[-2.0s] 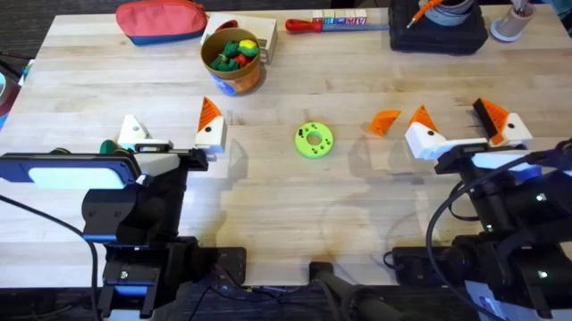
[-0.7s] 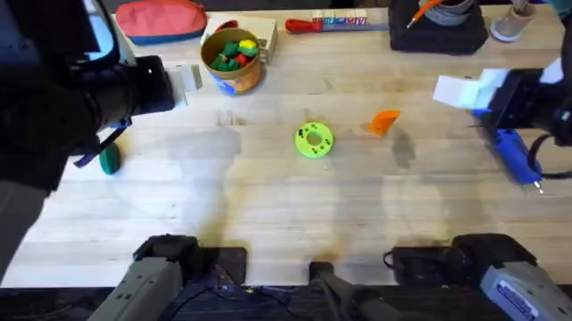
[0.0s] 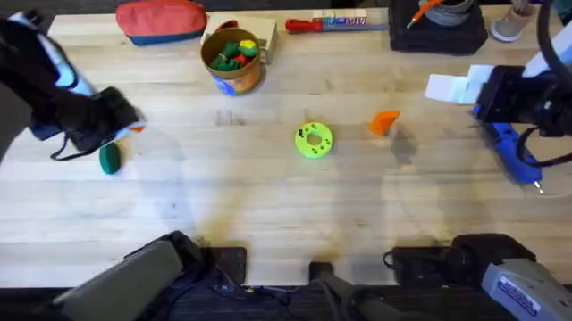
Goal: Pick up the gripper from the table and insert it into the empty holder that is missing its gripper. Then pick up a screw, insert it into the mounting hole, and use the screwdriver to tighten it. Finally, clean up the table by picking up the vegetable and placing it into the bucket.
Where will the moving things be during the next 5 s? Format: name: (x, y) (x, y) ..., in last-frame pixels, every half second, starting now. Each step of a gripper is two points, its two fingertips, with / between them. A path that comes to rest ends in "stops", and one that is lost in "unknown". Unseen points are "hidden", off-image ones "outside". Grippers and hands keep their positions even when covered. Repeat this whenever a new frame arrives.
orange gripper finger: (384, 122) (384, 122) (384, 122) (384, 122) (384, 122) (384, 122) (384, 122) (384, 122) (384, 122) (383, 121) (394, 102)
left gripper: (89, 134)/(143, 128) (228, 95)/(266, 112) (269, 84)/(345, 116) (249, 71)/(336, 110) (220, 108)/(301, 139) (225, 116)/(297, 144) (233, 120)/(303, 154) (251, 128)/(316, 177) (257, 131)/(318, 185) stops
right gripper: (435, 94)/(451, 105) (433, 103)/(450, 112) (429, 135)/(442, 137) (427, 160)/(442, 158) (427, 160)/(442, 158) (428, 151)/(442, 151) (417, 136)/(431, 134) (386, 128)/(402, 118) (369, 130)/(386, 111) (373, 123)/(380, 116) (388, 100)/(395, 102)

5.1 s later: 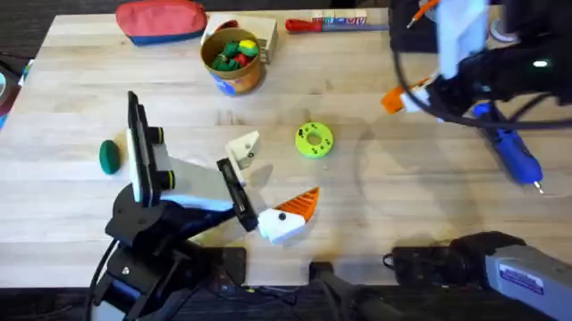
orange gripper finger: (396, 98) (324, 125) (289, 144) (272, 144) (259, 140) (249, 137) (249, 138) stops
left gripper: (258, 131)/(319, 187) (258, 131)/(319, 187) (258, 131)/(319, 187) (252, 129)/(315, 178) (244, 126)/(309, 167) (243, 124)/(305, 158) (272, 128)/(307, 160) (275, 130)/(309, 164) stops
right gripper: (391, 95)/(398, 99) (318, 120)/(325, 129) (294, 134)/(303, 145) (275, 132)/(285, 144) (257, 126)/(268, 138) (241, 121)/(255, 134) (230, 121)/(259, 136) (264, 110)/(286, 119) (285, 130)/(299, 130) (289, 140)/(300, 133) (292, 132)/(301, 129)

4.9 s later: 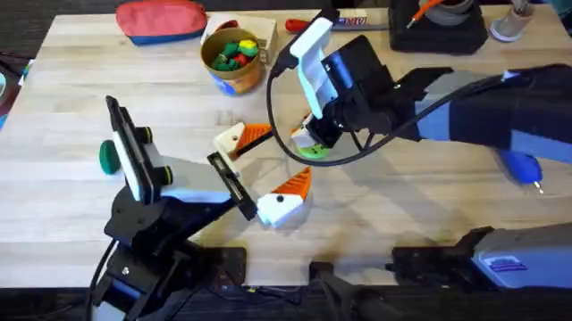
orange gripper finger: (254, 137) (254, 137) (254, 137) (254, 137) (254, 137) (254, 137) (254, 137) (254, 137) (255, 139) (263, 146) (268, 150)
left gripper: (276, 131)/(310, 166) (276, 131)/(310, 166) (276, 131)/(310, 166) (276, 131)/(310, 166) (276, 131)/(310, 166) (276, 131)/(310, 166) (276, 131)/(310, 166) (276, 131)/(310, 166) (278, 133)/(311, 169) (288, 141)/(317, 185) (294, 147)/(320, 195)
right gripper: (291, 133)/(301, 129) (296, 130)/(302, 129) (299, 127)/(303, 126) (299, 123)/(304, 123) (299, 129)/(303, 129) (298, 133)/(302, 133) (298, 132)/(302, 132) (299, 125)/(303, 125) (295, 106)/(298, 106) (262, 117)/(266, 119) (248, 133)/(252, 134)

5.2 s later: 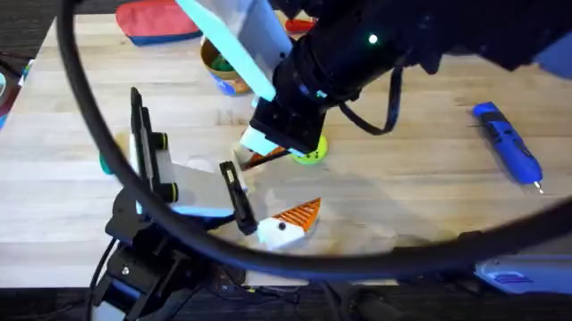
orange gripper finger: (269, 151) (269, 151) (269, 151) (269, 151) (269, 151) hidden (273, 160) (281, 172) stops
small black screw: hidden hidden hidden hidden hidden hidden (256, 158) (260, 171) stops
left gripper: (295, 149)/(321, 197) (295, 149)/(321, 197) (295, 149)/(321, 197) (295, 149)/(321, 197) (295, 149)/(321, 197) (295, 149)/(321, 197) (299, 157)/(315, 188) (305, 169)/(309, 175) stops
right gripper: (248, 140)/(251, 141) (249, 147)/(253, 148) (249, 146)/(252, 147) (249, 147)/(253, 148) (249, 155)/(255, 145) (283, 147)/(305, 108) (358, 136)/(401, 85) (388, 164)/(433, 128) (407, 134)/(438, 117) (456, 124)/(483, 111) (468, 130)/(497, 117)

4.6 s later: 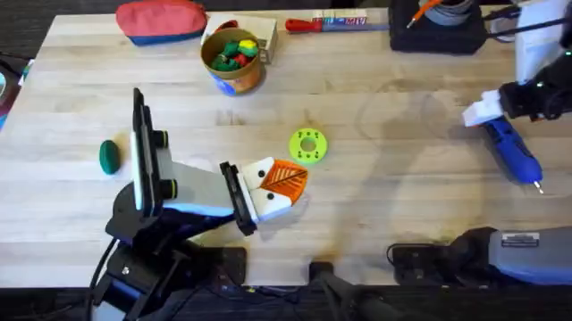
blue electric screwdriver: (509, 145) (509, 145) (509, 145) (506, 145) (498, 134) (507, 90) (465, 53) (349, 61) (273, 78) (259, 84) (259, 86)
right gripper: (467, 125)/(494, 111) (468, 131)/(498, 118) (469, 135)/(500, 124) (472, 132)/(499, 121) (479, 114)/(499, 108) (497, 66)/(517, 63) (465, 15)/(488, 14) (333, 34)/(358, 16) (245, 70)/(270, 44) (229, 80)/(254, 52) (229, 82)/(254, 54)

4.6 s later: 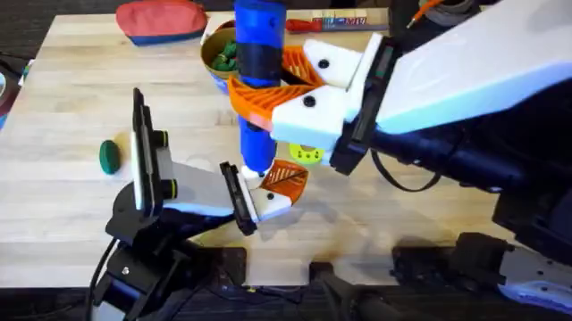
orange gripper finger: (283, 174) (283, 174) (283, 174) (283, 174) (283, 174) (283, 174) (275, 160) (264, 141) (255, 125) hidden (71, 152)
small black screw: (261, 174) (261, 174) (261, 174) (261, 174) (261, 174) (261, 174) (256, 159) hidden hidden hidden hidden
blue electric screwdriver: (259, 85) (259, 86) (260, 88) (272, 82) (330, 49) (359, 76) (362, 103) stops
left gripper: (307, 170)/(308, 173) (307, 170)/(308, 173) (307, 170)/(308, 173) (307, 170)/(308, 173) (307, 170)/(308, 173) (307, 170)/(308, 173) (300, 157)/(316, 187) (284, 139)/(303, 176) (263, 122)/(272, 141) (174, 111)/(223, 111) (83, 152)/(130, 128)
right gripper: (229, 80)/(254, 53) (229, 82)/(254, 55) (230, 84)/(254, 56) (245, 80)/(268, 54) (319, 53)/(332, 35) (357, 86)/(361, 66) (365, 129)/(368, 83) (356, 129)/(371, 67) (339, 114)/(372, 54) stops

